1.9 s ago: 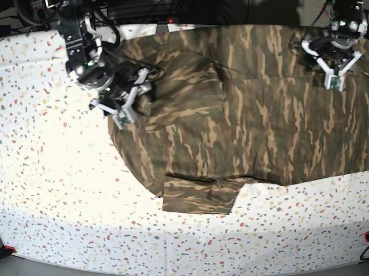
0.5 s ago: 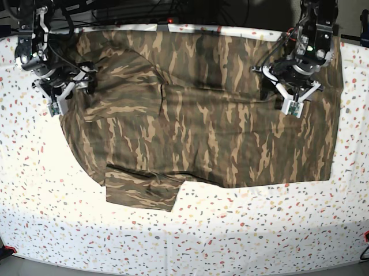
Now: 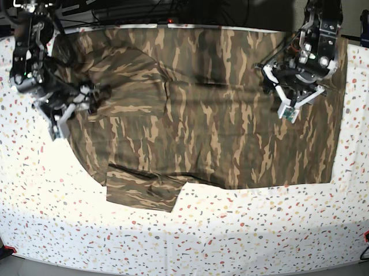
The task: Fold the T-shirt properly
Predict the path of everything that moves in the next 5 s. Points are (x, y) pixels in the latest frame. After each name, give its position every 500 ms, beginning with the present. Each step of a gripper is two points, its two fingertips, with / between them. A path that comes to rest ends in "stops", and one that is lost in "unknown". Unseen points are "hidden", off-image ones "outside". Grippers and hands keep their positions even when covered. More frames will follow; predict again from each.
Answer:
camouflage T-shirt: (199, 110) (199, 110) (199, 110) (201, 117) stops
robot's left gripper: (287, 100)/(269, 92) (290, 147)/(272, 142) (288, 143)/(272, 140) (289, 143)/(273, 140) (298, 181)/(280, 178) (324, 195)/(307, 190) (335, 185)/(321, 187) (328, 166)/(315, 169) (314, 167)/(302, 169) (317, 176)/(309, 176) (312, 178)/(312, 178)
robot's right gripper: (97, 121)/(79, 127) (91, 154)/(72, 157) (92, 147)/(76, 150) (100, 156)/(85, 158) (97, 167)/(82, 170) (104, 187)/(89, 190) (127, 188)/(114, 192) (161, 182)/(148, 187) (165, 168)/(151, 175) (165, 169)/(151, 176) (164, 172)/(150, 179)

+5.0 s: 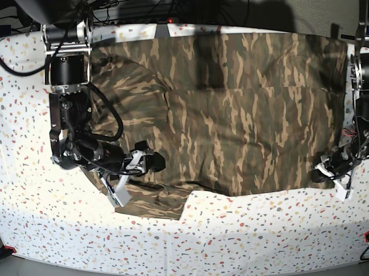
robot's left gripper: (312, 178)/(312, 178) (346, 181)/(337, 182) (340, 174)/(329, 177) (345, 159)/(334, 164) (329, 163)/(320, 168) (329, 168)/(320, 174) (327, 173)/(326, 174) (328, 175)/(327, 175) stops
robot's right gripper: (164, 172)/(150, 179) (151, 174)/(136, 181) (158, 168)/(143, 175) (158, 165)/(143, 172) (158, 165)/(144, 173) (158, 165)/(144, 173) (158, 165)/(144, 173) (113, 203)/(96, 205) (109, 196)/(94, 196) (108, 182)/(95, 182) (99, 190)/(85, 193)

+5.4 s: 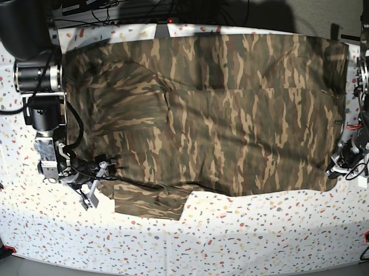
camouflage T-shirt: (201, 118) (200, 120) (199, 120) (198, 120) (195, 119) (188, 110) stops
robot's left gripper: (328, 176)/(328, 177) (328, 176)/(328, 177) (323, 190)/(323, 190) (335, 192)/(335, 192) (341, 171)/(340, 171) (325, 135)/(325, 135) (327, 130)/(319, 130) (320, 133)/(310, 131) (310, 134)/(300, 132) (310, 134)/(300, 132) (310, 139)/(300, 137)
robot's right gripper: (114, 175)/(100, 180) (108, 178)/(108, 178) (108, 188)/(107, 188) (97, 190)/(97, 191) (89, 181)/(89, 182) (88, 157)/(88, 158) (93, 144)/(79, 155) (98, 205)/(82, 210) (111, 202)/(96, 202) (106, 188)/(104, 188) (112, 202)/(112, 203)

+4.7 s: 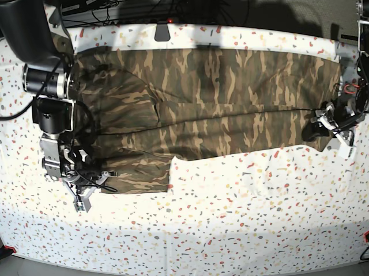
robot's left gripper: (310, 136)/(300, 134) (309, 143)/(298, 139) (309, 149)/(298, 143) (320, 149)/(309, 143) (318, 147)/(307, 140) (318, 144)/(307, 136) (317, 145)/(306, 138) (317, 146)/(306, 138) (325, 153)/(313, 148) (318, 156)/(306, 152) (312, 152)/(300, 148)
robot's right gripper: (105, 190)/(105, 190) (113, 200)/(113, 201) (109, 157)/(109, 157) (97, 145)/(97, 145) (111, 205)/(98, 208) (110, 208)/(98, 208) (116, 189)/(105, 190) (122, 192)/(121, 192) (121, 186)/(121, 186) (128, 220)/(115, 226) (119, 211)/(106, 215)

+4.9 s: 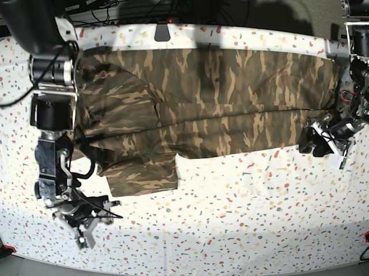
camouflage T-shirt: (187, 108) (187, 108) (187, 108) (187, 108) (187, 108) (188, 109) (189, 106) (191, 101) (191, 98) (190, 94) (190, 92)
robot's left gripper: (311, 153)/(300, 149) (312, 152)/(300, 148) (312, 152)/(300, 148) (312, 152)/(300, 148) (312, 152)/(300, 148) (312, 152)/(300, 148) (314, 162)/(302, 158) (314, 162)/(302, 158) (314, 161)/(302, 157) (313, 158)/(301, 153) (311, 146)/(300, 141)
robot's right gripper: (118, 223)/(104, 227) (124, 197)/(111, 199) (125, 194)/(125, 194) (116, 205)/(101, 208) (124, 191)/(118, 192) (128, 201)/(128, 201) (132, 159)/(132, 159) (125, 107)/(124, 107) (107, 71)/(106, 72) (85, 58)/(85, 58) (80, 97)/(79, 98)

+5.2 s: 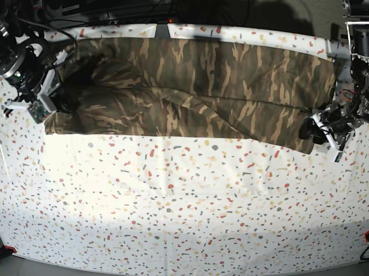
robot's left gripper: (311, 138)/(300, 134) (316, 132)/(305, 128) (313, 162)/(300, 157) (314, 151)/(301, 146) (305, 144)/(305, 144) (316, 134)/(316, 133) (323, 87)/(323, 86) (319, 92)/(319, 91) (319, 96)/(305, 84) (318, 100)/(304, 88) (332, 122)/(316, 113)
robot's right gripper: (77, 106)/(77, 106) (78, 84)/(67, 94) (88, 96)/(74, 109) (88, 93)/(75, 105) (91, 93)/(77, 105) (91, 93)/(77, 105) (91, 93)/(77, 106) (93, 101)/(79, 112) (100, 127)/(84, 135) (121, 81)/(109, 90) (142, 97)/(130, 107)

